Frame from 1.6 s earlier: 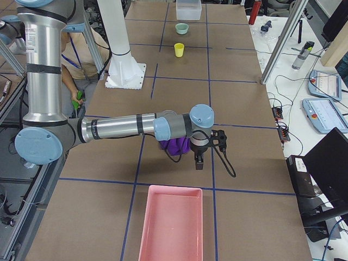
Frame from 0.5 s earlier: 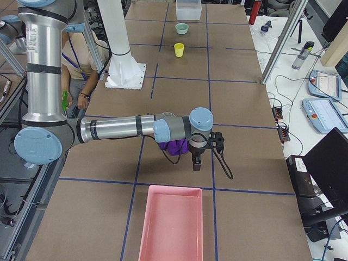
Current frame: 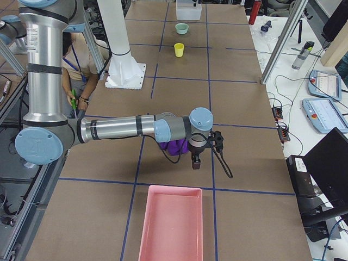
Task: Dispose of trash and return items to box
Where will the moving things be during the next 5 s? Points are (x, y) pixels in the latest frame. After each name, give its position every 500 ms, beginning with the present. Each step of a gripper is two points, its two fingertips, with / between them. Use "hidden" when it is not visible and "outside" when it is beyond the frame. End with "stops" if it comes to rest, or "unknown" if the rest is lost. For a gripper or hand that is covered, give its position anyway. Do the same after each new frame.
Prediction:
yellow cup: (179, 50) (179, 50) (179, 50) (179, 50) (179, 50) (181, 44) (187, 27) hidden hidden (191, 1) (187, 5)
robot's left gripper: (199, 3)/(195, 6) (192, 20)/(189, 23) (183, 37)/(182, 41) (182, 40)/(181, 45) (182, 45)/(181, 50) (180, 49)/(180, 50) (187, 31)/(187, 31) (195, 5)/(195, 5) outside outside (188, 6)/(187, 6)
robot's right gripper: (193, 149)/(195, 167) (192, 148)/(194, 165) (191, 149)/(193, 165) (191, 149)/(192, 166) (190, 148)/(191, 165) (189, 146)/(190, 162) (189, 143)/(190, 160) (188, 138)/(191, 155) (188, 133)/(190, 148) (188, 130)/(189, 146) (187, 127)/(188, 142)

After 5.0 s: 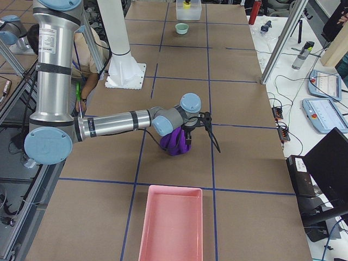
purple cloth: (176, 142) (176, 142) (176, 142) (176, 142) (176, 141) (176, 148) (177, 169) (178, 190) (175, 209) (170, 228) (166, 243)
robot's left gripper: (187, 6)/(187, 6) (185, 9)/(185, 10) (187, 8)/(186, 10) (194, 2)/(191, 5) outside (195, 1)/(193, 5) (193, 9)/(191, 13) (190, 15)/(189, 19) (186, 19)/(185, 24) (183, 25)/(182, 30) (181, 29)/(180, 34)
robot's right gripper: (187, 127)/(187, 142) (183, 124)/(183, 139) (179, 123)/(178, 137) (176, 128)/(175, 140) (174, 136)/(174, 138) (179, 130)/(179, 131) (183, 133)/(183, 134) (182, 173)/(182, 174) (177, 209)/(177, 210) (173, 232)/(174, 234) (170, 235)/(171, 237)

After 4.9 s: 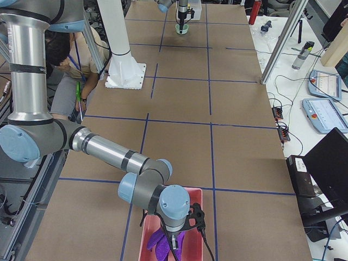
mint green bowl: (182, 28) (181, 29) (180, 30) (182, 28) (186, 20) hidden hidden hidden hidden hidden (192, 5)
robot's left gripper: (182, 28)/(181, 33) (180, 30)/(179, 35) (179, 34)/(179, 36) (181, 32)/(181, 33) (188, 18)/(188, 18) outside outside outside outside outside outside
robot's right gripper: (171, 235)/(171, 237) (171, 228)/(173, 240) (176, 218)/(180, 242) (179, 214)/(184, 238) (182, 208)/(187, 232) (185, 200)/(189, 222) (190, 186)/(194, 207) (189, 184)/(193, 205) stops

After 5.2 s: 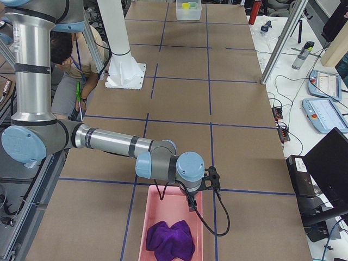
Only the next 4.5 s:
robot's left gripper: outside outside outside outside outside outside stops
robot's right gripper: (188, 184)/(191, 205) (189, 173)/(194, 193) (190, 163)/(194, 183) (187, 155)/(190, 173) (185, 149)/(188, 167) (186, 148)/(188, 166) (188, 147)/(191, 165) stops

